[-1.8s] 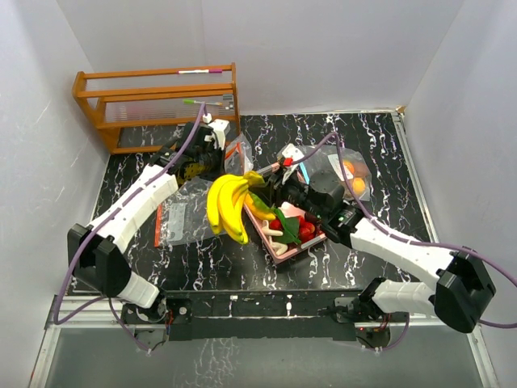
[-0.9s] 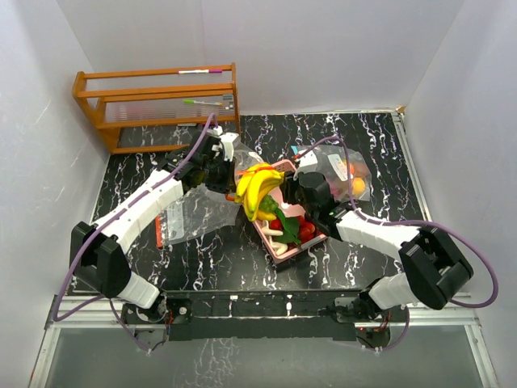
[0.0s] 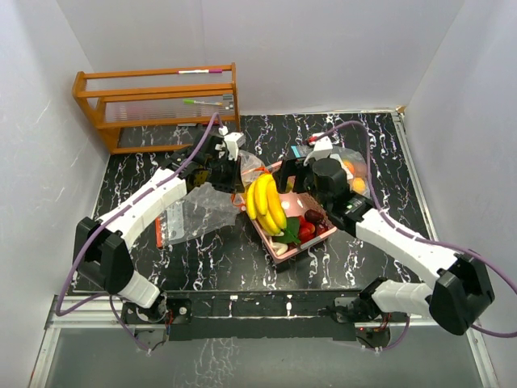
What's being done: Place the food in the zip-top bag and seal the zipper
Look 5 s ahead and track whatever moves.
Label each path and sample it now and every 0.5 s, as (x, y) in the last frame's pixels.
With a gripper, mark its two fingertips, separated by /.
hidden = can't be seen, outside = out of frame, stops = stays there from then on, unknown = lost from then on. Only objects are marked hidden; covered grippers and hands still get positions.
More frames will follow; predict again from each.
yellow banana bunch: (265, 203) (274, 202) (282, 200) (284, 199) (285, 198) (286, 197) (286, 194) (287, 192) (287, 192) (286, 190) (301, 170)
robot's right gripper: (274, 173)/(300, 169) (271, 204)/(296, 199) (276, 205)/(302, 201) (290, 202)/(318, 204) (296, 198)/(312, 204) (303, 203)/(310, 208) (309, 196)/(322, 202) (290, 187)/(314, 191) (295, 201)/(318, 206) (289, 199)/(307, 206) (307, 190)/(315, 192)

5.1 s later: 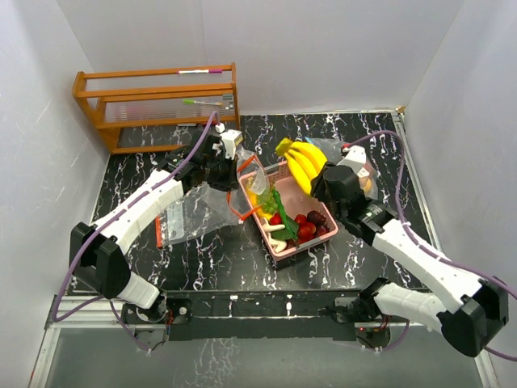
yellow banana bunch: (306, 163) (293, 166) (279, 183) (274, 185) (267, 173) (257, 172) (250, 178) (247, 189) (248, 193) stops
clear zip-top bag with orange zipper: (236, 186) (234, 181) (238, 169) (239, 160) (237, 164) (235, 172) (231, 180) (229, 195) (228, 200) stops
robot's left gripper: (238, 187)/(239, 187) (240, 179)/(241, 180) (243, 170)/(244, 170) (245, 167)/(246, 167) (247, 166)/(248, 166) (251, 175)/(252, 175) (255, 173)/(256, 173) (253, 198)/(254, 198) (248, 203)/(249, 203) stops
robot's right gripper: (315, 181)/(323, 183) (310, 179)/(319, 178) (294, 194)/(301, 192) (295, 192)/(302, 190) (284, 191)/(292, 189) (264, 181)/(272, 179) (255, 180)/(264, 177) (255, 205)/(268, 198) (258, 193)/(283, 182) (282, 191)/(298, 187) (266, 186)/(277, 180)

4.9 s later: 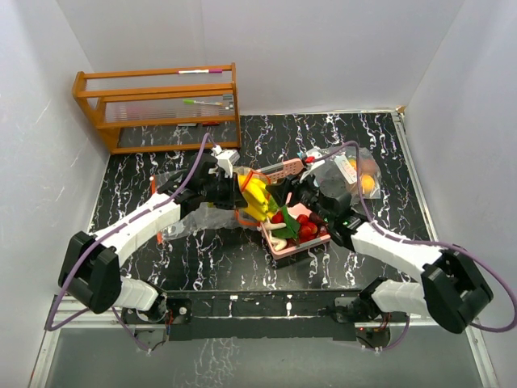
yellow banana bunch: (250, 196) (246, 197) (239, 203) (237, 204) (236, 196) (233, 192) (236, 188) (248, 163) (232, 175) (216, 188) (208, 192)
clear zip-top bag with orange zipper: (227, 200) (227, 202) (228, 211) (228, 213) (229, 201) (228, 196) (231, 190) (246, 159) (232, 172) (217, 185) (210, 188)
robot's left gripper: (246, 204)/(247, 205) (246, 203)/(247, 204) (245, 203)/(246, 203) (244, 203)/(245, 203) (242, 186)/(243, 186) (241, 179)/(242, 180) (238, 178)/(239, 178) (228, 150)/(229, 150) (207, 149)/(208, 149) (198, 166)/(199, 166) (188, 165)/(190, 165)
robot's right gripper: (267, 185)/(278, 179) (262, 184)/(273, 179) (258, 185)/(265, 182) (257, 187)/(258, 186) (264, 165)/(273, 162) (261, 182)/(273, 178) (264, 177)/(265, 177) (260, 144)/(261, 144) (250, 169)/(258, 167) (268, 178)/(289, 173) (262, 191)/(278, 187)

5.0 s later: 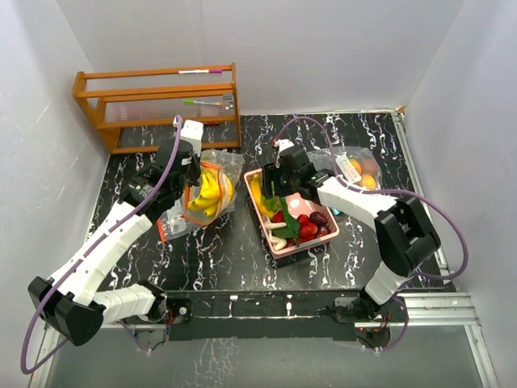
yellow banana bunch: (208, 192) (203, 191) (195, 191) (195, 193) (193, 198) (203, 201) (215, 200) (217, 200) (219, 200) (222, 200) (227, 195)
single yellow banana: (259, 199) (260, 200) (260, 200) (262, 198) (270, 188) (275, 185) (269, 192) (251, 203) (239, 209) (230, 210) (226, 209)
clear zip-top bag with orange zipper: (210, 188) (205, 188) (200, 190) (200, 192) (200, 195) (208, 196) (216, 194) (218, 194) (220, 193) (222, 192) (226, 188)
robot's left gripper: (190, 165)/(191, 166) (172, 160)/(173, 160) (176, 164)/(177, 164) (178, 165)/(179, 165) (176, 168)/(177, 169) (198, 173)/(199, 173) (215, 171)/(216, 171) (217, 172)/(218, 172) (218, 172)/(219, 172) stops
robot's right gripper: (263, 191)/(279, 187) (253, 184)/(267, 182) (249, 179)/(260, 178) (253, 180)/(258, 179) (262, 151)/(268, 150) (272, 153)/(278, 151) (260, 169)/(265, 166) (236, 183)/(240, 181) (220, 188)/(225, 187) (227, 180)/(233, 181) (223, 178)/(228, 180)

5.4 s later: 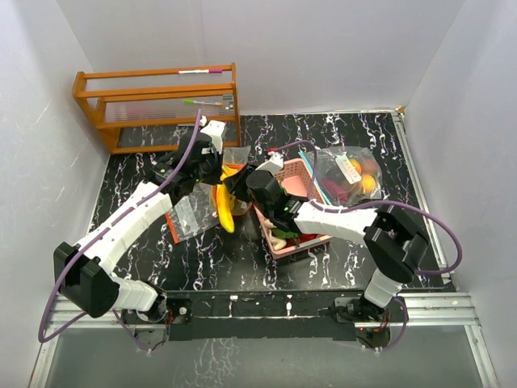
single yellow banana: (224, 208) (232, 215) (241, 221) (240, 223) (256, 235) (242, 239) (238, 241) (238, 244) (238, 248) (241, 247) (242, 234)
robot's right gripper: (227, 179)/(233, 182) (226, 172)/(244, 178) (239, 192)/(260, 186) (258, 225)/(278, 201) (263, 235)/(277, 206) (246, 204)/(270, 187) (223, 248)/(249, 240) (225, 236)/(254, 241) (236, 237)/(250, 241) (237, 246)/(245, 246) (250, 202)/(258, 201)

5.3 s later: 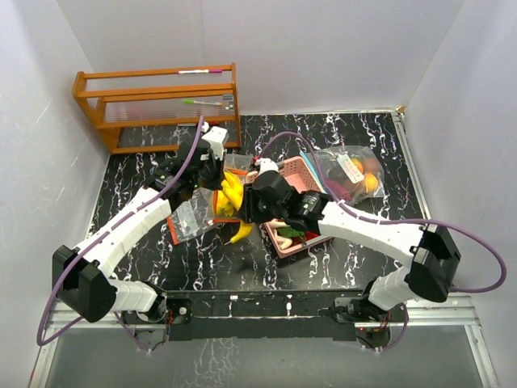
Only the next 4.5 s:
yellow banana bunch: (229, 194) (229, 196) (230, 197) (229, 198) (227, 193) (215, 191) (220, 189) (213, 188) stops
single yellow banana: (243, 227) (240, 216) (233, 200) (229, 199) (227, 195) (215, 194) (218, 193) (211, 192) stops
clear zip-top bag with orange zipper: (226, 189) (226, 189) (228, 190) (229, 191) (228, 186) (219, 186) (222, 185) (219, 184) stops
red fruit cluster with green leaves: (299, 224) (299, 224) (299, 224) (299, 224) (299, 224) (299, 224) (299, 224) (298, 223) (289, 202) (284, 194)
robot's left gripper: (223, 176)/(224, 176) (222, 174)/(223, 174) (221, 174)/(222, 174) (220, 174)/(221, 174) (218, 171)/(219, 171) (207, 163)/(208, 164) (207, 162)/(208, 162) (204, 160)/(205, 160) stops
robot's right gripper: (240, 213)/(248, 212) (234, 204)/(243, 203) (232, 187)/(241, 186) (224, 184)/(253, 181) (250, 177)/(281, 175) (287, 199)/(312, 198) (291, 229)/(308, 228) (295, 232)/(298, 232) (293, 186)/(296, 186) (284, 190)/(294, 190)

